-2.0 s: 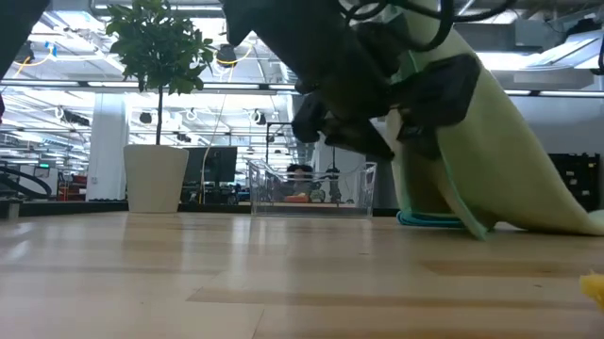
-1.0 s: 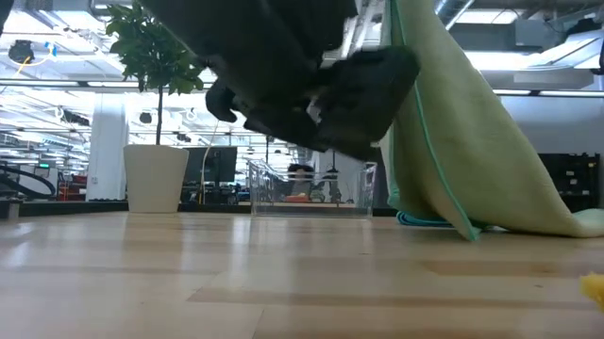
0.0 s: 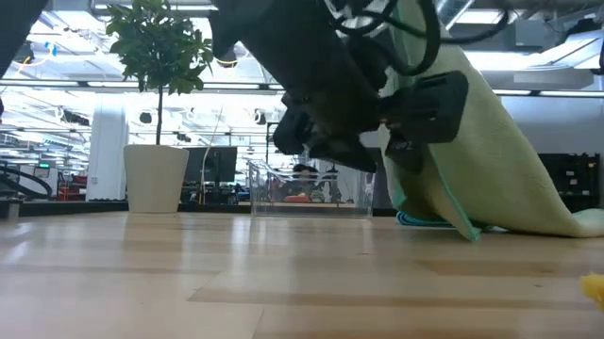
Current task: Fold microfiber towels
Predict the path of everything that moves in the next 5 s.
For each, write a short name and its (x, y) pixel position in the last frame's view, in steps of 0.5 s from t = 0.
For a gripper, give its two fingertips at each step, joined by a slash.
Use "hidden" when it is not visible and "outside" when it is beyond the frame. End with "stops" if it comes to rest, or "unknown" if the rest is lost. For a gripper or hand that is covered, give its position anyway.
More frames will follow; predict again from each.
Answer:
pale green microfiber towel: (464, 137) (387, 122) (309, 107) (250, 95) (264, 101) (278, 107) (280, 116) (285, 132) (330, 171) (330, 186) (330, 202)
robot's left gripper: (376, 168)/(417, 169) (376, 179)/(377, 179) outside outside outside (187, 30)/(187, 30) (121, 91)/(121, 91) (71, 112)/(71, 112) (163, 131)/(163, 131) (194, 142)/(194, 142) (198, 162)/(198, 162)
robot's right gripper: outside outside outside outside outside outside outside (480, 7)/(478, 12) (477, 123)/(477, 123) (466, 158)/(465, 157) (473, 174)/(473, 172)

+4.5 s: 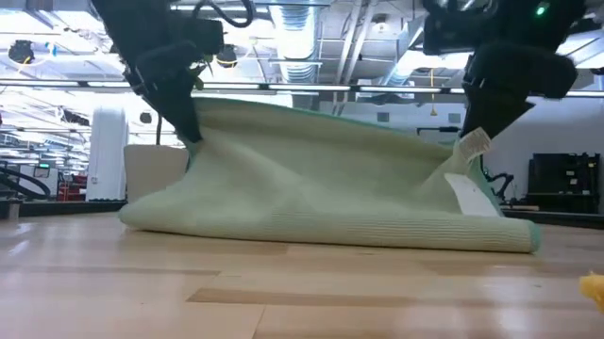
pale green microfiber towel: (330, 186) (330, 202) (330, 218) (328, 224) (325, 227) stops
robot's left gripper: (194, 142)/(194, 142) (198, 162)/(198, 162) (209, 157)/(211, 159) (208, 165)/(208, 167) (220, 160)/(211, 167) (236, 170)/(229, 172) (233, 181)/(226, 182) (222, 216)/(215, 218) (213, 216)/(213, 216) (225, 194)/(225, 194) (233, 197)/(224, 201)
robot's right gripper: (466, 158)/(465, 157) (473, 174)/(473, 172) (468, 180)/(468, 176) (467, 171)/(467, 157) (455, 129)/(458, 123) (454, 127)/(457, 124) (455, 127)/(458, 124) (456, 127)/(457, 124) (445, 130)/(455, 129) (435, 134)/(448, 133) (443, 131)/(453, 131)

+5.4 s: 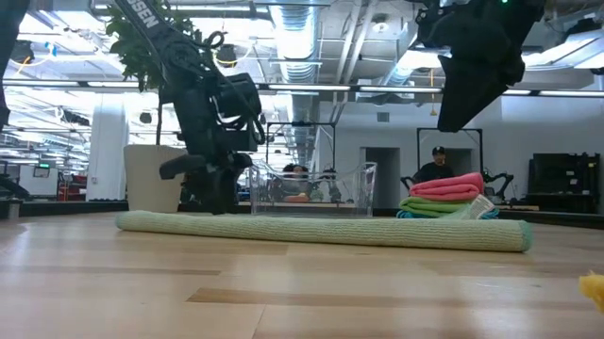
pale green microfiber towel: (322, 229) (310, 228) (306, 227) (303, 225) (300, 224) (298, 224) (296, 223) (289, 224) (282, 224) stops
robot's left gripper: (229, 220)/(218, 224) (224, 216)/(223, 216) (223, 201)/(223, 201) (211, 201)/(211, 201) (203, 202)/(203, 202) (200, 201)/(200, 201) (200, 201)/(200, 201) (190, 198)/(190, 198) (206, 198)/(206, 198) (218, 203)/(218, 203) (212, 215)/(212, 215)
robot's right gripper: (442, 129)/(452, 131) (444, 128)/(454, 130) (445, 124)/(458, 127) (448, 191)/(459, 191) (450, 208)/(451, 208) (432, 208)/(432, 208) (417, 231)/(418, 231) (426, 234)/(427, 234) (428, 235)/(429, 235) (425, 197)/(429, 198) (418, 204)/(435, 209)

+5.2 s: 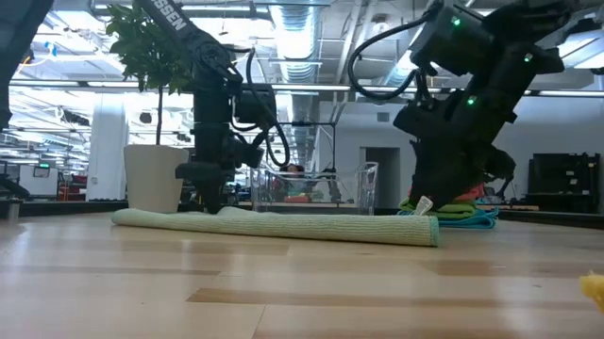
robot's left gripper: (211, 215)/(211, 215) (211, 215)/(211, 215) (197, 214)/(197, 214) (200, 200)/(200, 200) (205, 201)/(205, 201) (194, 193)/(191, 196) (234, 150)/(235, 148) (207, 206)/(207, 206) (196, 235)/(196, 235) (196, 232)/(196, 232) (201, 227)/(201, 227)
robot's right gripper: (412, 205)/(430, 210) (416, 208)/(423, 210) (420, 206)/(421, 206) (408, 191)/(408, 191) (413, 198)/(416, 199) (403, 180)/(411, 183) (358, 142)/(363, 148) (361, 232)/(365, 234) (347, 155)/(347, 156) (345, 232)/(346, 232) (320, 135)/(321, 136)

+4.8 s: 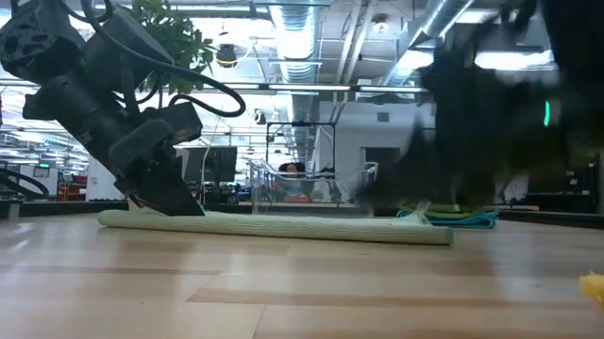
pale green microfiber towel: (277, 226) (277, 226) (277, 226) (277, 227) (280, 227) (286, 229) (287, 229) (296, 230) (306, 231) (317, 232) (317, 232)
robot's left gripper: (196, 232)/(196, 232) (198, 224)/(198, 224) (226, 166)/(226, 166) (162, 206)/(162, 206) (143, 238)/(143, 238) (186, 160)/(186, 160) (208, 144)/(208, 144) (208, 152)/(208, 152) (204, 158)/(204, 158) stops
robot's right gripper: (349, 197)/(350, 197) (280, 191)/(282, 191) (290, 244)/(291, 244) (291, 247)/(292, 247) (324, 265)/(325, 265) (393, 181)/(393, 183) (483, 206)/(482, 206) (501, 170)/(501, 172) (478, 255)/(479, 255) (537, 173)/(528, 177) (581, 249)/(547, 242)

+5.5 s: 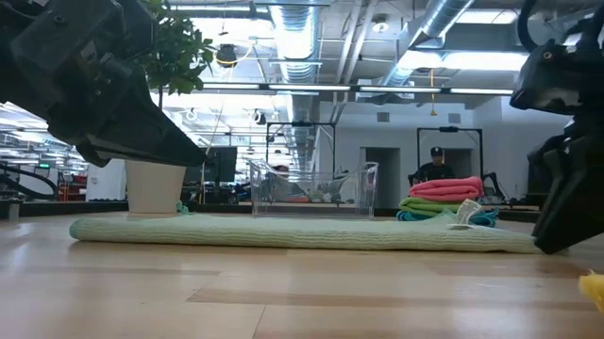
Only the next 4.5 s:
pale green microfiber towel: (317, 232) (300, 229) (279, 215) (265, 216) (250, 216) (235, 220) (239, 220) stops
robot's left gripper: (202, 162)/(202, 162) (202, 162)/(202, 162) (202, 162)/(202, 162) (202, 161)/(202, 161) (199, 166)/(199, 166) (198, 168)/(198, 168) (198, 167)/(198, 167) (230, 102)/(230, 102) (263, 127)/(263, 127) (235, 247)/(235, 247)
robot's right gripper: (559, 268)/(552, 265) (473, 184)/(473, 184) (365, 115)/(365, 116) (327, 134)/(326, 135) (244, 159)/(244, 158) (210, 167)/(210, 167) (203, 163)/(207, 165) (225, 81)/(229, 92) (344, 111)/(337, 113) (325, 119)/(317, 123)

